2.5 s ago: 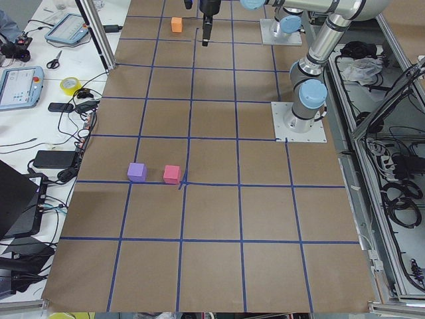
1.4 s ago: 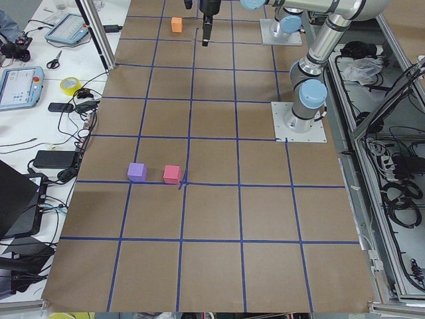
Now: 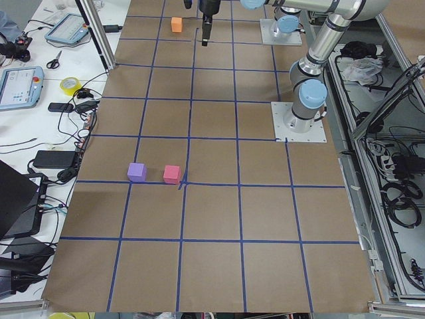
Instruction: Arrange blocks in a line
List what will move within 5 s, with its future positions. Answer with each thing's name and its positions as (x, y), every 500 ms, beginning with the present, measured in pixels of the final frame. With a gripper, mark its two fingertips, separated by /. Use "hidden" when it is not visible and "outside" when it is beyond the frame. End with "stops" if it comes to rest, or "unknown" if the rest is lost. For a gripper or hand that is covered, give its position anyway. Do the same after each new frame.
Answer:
orange block: (177, 25) (177, 25) (177, 25) (177, 25) (177, 24) (176, 24) (174, 25) (169, 35) (164, 44) (167, 54) (170, 64)
robot's right gripper: outside outside (179, 15)/(179, 6) (176, 26)/(176, 18) (177, 32)/(177, 24) (179, 33)/(179, 27) (176, 30)/(176, 25) (169, 37)/(170, 32) (165, 55)/(167, 50) (169, 70)/(171, 65) (172, 75)/(174, 69)

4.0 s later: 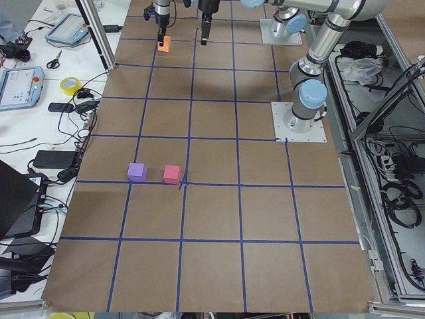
orange block: (164, 44) (167, 54) (170, 64) (172, 72) stops
robot's left gripper: (203, 46)/(203, 33) (203, 46)/(203, 33) (203, 46)/(203, 33) (203, 46)/(204, 33) (202, 46)/(202, 33) (197, 55)/(198, 42) (184, 76)/(185, 62) (169, 77)/(172, 65) (164, 70)/(166, 58) (166, 74)/(169, 63) (167, 77)/(170, 67)
robot's right gripper: (165, 55)/(167, 50) (169, 70)/(171, 65) (172, 74)/(174, 69) (171, 71)/(175, 62) (173, 48)/(177, 40) (186, 17)/(188, 9) (200, 0)/outside outside outside outside outside

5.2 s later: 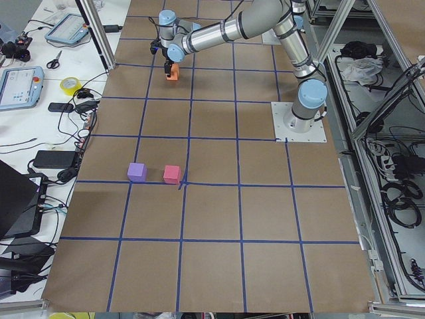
orange block: (172, 72) (169, 73) (165, 76) (162, 99) (159, 121) (156, 142) (153, 157) (151, 170) (152, 171) (155, 172) (156, 173)
robot's left gripper: (169, 77)/(172, 68) (171, 76)/(173, 70) (164, 79)/(165, 73) (156, 100)/(156, 93) (155, 131)/(155, 122) (152, 162)/(154, 152) (145, 173)/(149, 163) (147, 175)/(151, 165) (149, 176)/(152, 166) (154, 177)/(157, 167) (154, 178)/(157, 168)

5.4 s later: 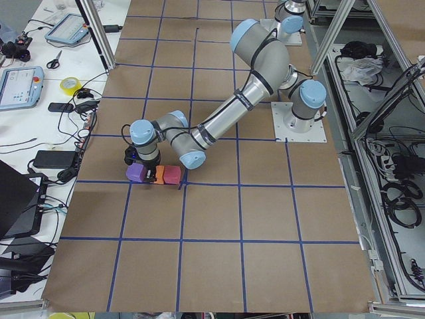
robot's left gripper: (154, 180)/(157, 170) (154, 180)/(156, 170) (153, 179)/(155, 169) (152, 179)/(154, 169) (152, 180)/(154, 170) (150, 183)/(154, 166) (147, 174)/(152, 157) (152, 142)/(158, 125) (174, 93)/(181, 78) (185, 79)/(189, 64) (186, 57)/(186, 43)

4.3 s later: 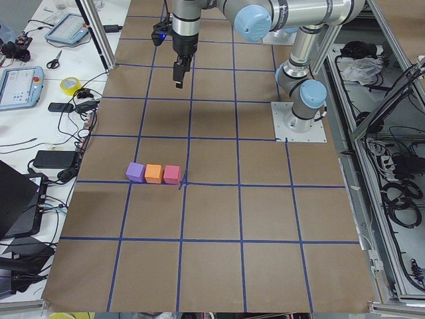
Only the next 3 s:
robot's left gripper: (183, 84)/(189, 69) (185, 69)/(187, 54) (191, 47)/(189, 33) (199, 44)/(197, 31) stops

